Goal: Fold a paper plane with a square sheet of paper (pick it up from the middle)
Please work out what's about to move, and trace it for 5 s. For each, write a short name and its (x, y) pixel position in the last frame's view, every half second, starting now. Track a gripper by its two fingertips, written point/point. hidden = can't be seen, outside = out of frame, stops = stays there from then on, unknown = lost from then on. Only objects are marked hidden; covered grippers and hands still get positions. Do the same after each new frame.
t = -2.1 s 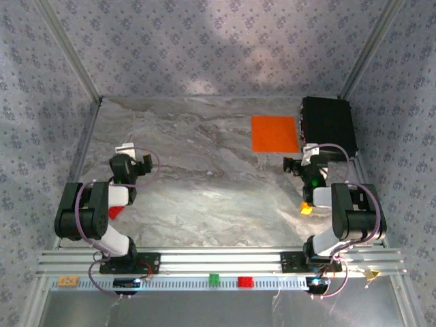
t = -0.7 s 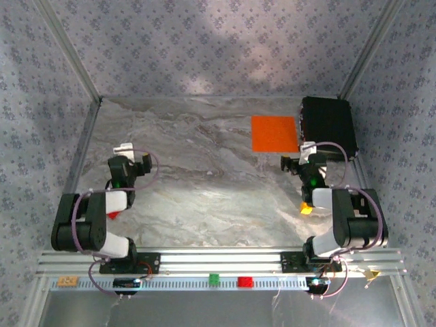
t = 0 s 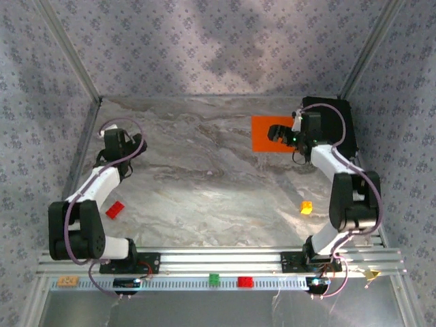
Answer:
orange paper sheet: (275, 134) (274, 134) (273, 134) (266, 140) (258, 148) (251, 156) (243, 167) (236, 177) (220, 184) stops
robot's left gripper: (117, 152)/(138, 140) (146, 158)/(165, 148) (147, 158)/(165, 148) (144, 158)/(163, 148) (148, 158)/(165, 147) (153, 159)/(171, 149) (151, 158)/(169, 148) (158, 161)/(175, 152) (167, 166)/(183, 158) (188, 170)/(206, 167) (208, 178)/(227, 181)
robot's right gripper: (272, 131)/(292, 136) (261, 132)/(279, 139) (257, 139)/(276, 145) (240, 153)/(260, 159) (241, 147)/(259, 155) (240, 149)/(257, 157) (224, 168)/(241, 179) (230, 166)/(249, 176) (216, 171)/(234, 182) (232, 155)/(250, 168) (257, 163)/(275, 176)

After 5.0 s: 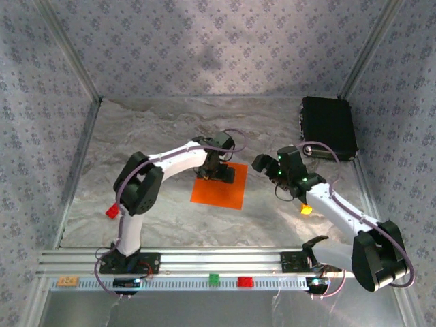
orange paper sheet: (220, 184) (220, 184) (220, 184) (221, 184) (223, 182) (225, 173) (233, 174) (232, 178) (233, 183) (232, 183) (227, 183)
robot's left gripper: (208, 178)/(227, 181) (207, 179)/(228, 183) (207, 181)/(228, 185) (209, 181)/(228, 185) (214, 182)/(223, 184) (220, 173)/(227, 171) (227, 175)/(232, 171) (226, 179)/(231, 175) (223, 186)/(231, 181) (216, 185)/(228, 180) (212, 183)/(220, 180)
robot's right gripper: (257, 163)/(275, 176) (259, 163)/(276, 176) (259, 163)/(276, 176) (260, 163)/(277, 176) (261, 165)/(279, 178) (267, 162)/(284, 176) (265, 157)/(281, 170) (258, 162)/(274, 173) (256, 162)/(272, 173) (255, 164)/(271, 175) (250, 164)/(266, 176)

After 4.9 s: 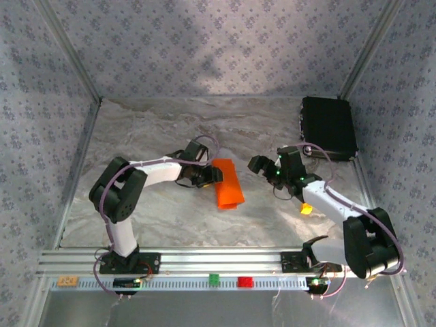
robot's right gripper: (251, 165)/(267, 176) (248, 165)/(264, 176) (247, 164)/(263, 175) (246, 165)/(263, 176) (246, 166)/(262, 177) (246, 167)/(263, 178) (246, 167)/(262, 178) (246, 167)/(262, 178) (246, 167)/(262, 178) (244, 169)/(259, 179) (241, 172)/(256, 181)

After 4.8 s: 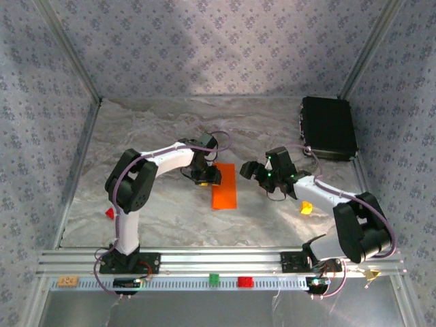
robot's left gripper: (208, 185)/(217, 185) (208, 185)/(217, 185) (208, 185)/(217, 185) (208, 185)/(217, 185) (208, 185)/(217, 185) (208, 185)/(217, 185) (208, 180)/(219, 179) (220, 168)/(220, 168) (222, 175)/(222, 175) (219, 181)/(219, 181) (218, 177)/(218, 177)
robot's right gripper: (242, 172)/(257, 181) (240, 174)/(252, 182) (239, 174)/(251, 181) (237, 177)/(242, 180) (228, 181)/(229, 181) (228, 185)/(228, 185) stops

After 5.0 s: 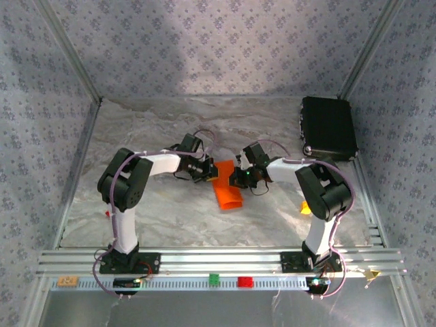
robot's left gripper: (218, 177)/(218, 177) (216, 176)/(216, 176) (215, 173)/(215, 173) (213, 170)/(213, 170) (211, 166)/(211, 166) (209, 163)/(209, 163) (215, 164)/(215, 164) (220, 182)/(220, 182) (218, 186)/(218, 186) (218, 185)/(218, 185) (219, 192)/(219, 192)

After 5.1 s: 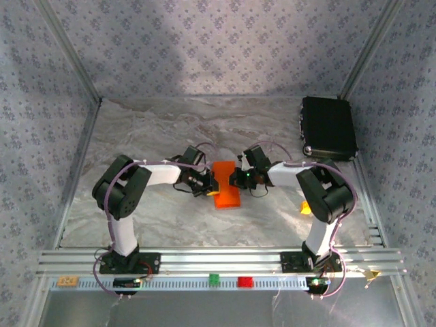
robot's left gripper: (219, 193)/(219, 192) (220, 191)/(220, 191) (220, 198)/(220, 198) (220, 197)/(220, 197) (218, 203)/(219, 203) (216, 208)/(217, 208) (211, 199)/(213, 199) (216, 173)/(217, 172) (218, 168)/(220, 167) stops
robot's right gripper: (231, 184)/(231, 184) (231, 184)/(231, 184) (231, 184)/(231, 184) (231, 184)/(231, 184) (231, 184)/(231, 184) (231, 184)/(231, 184) (230, 183)/(230, 184) (234, 180)/(236, 181) (237, 193)/(241, 194) (237, 198)/(243, 201) (236, 201)/(242, 204)

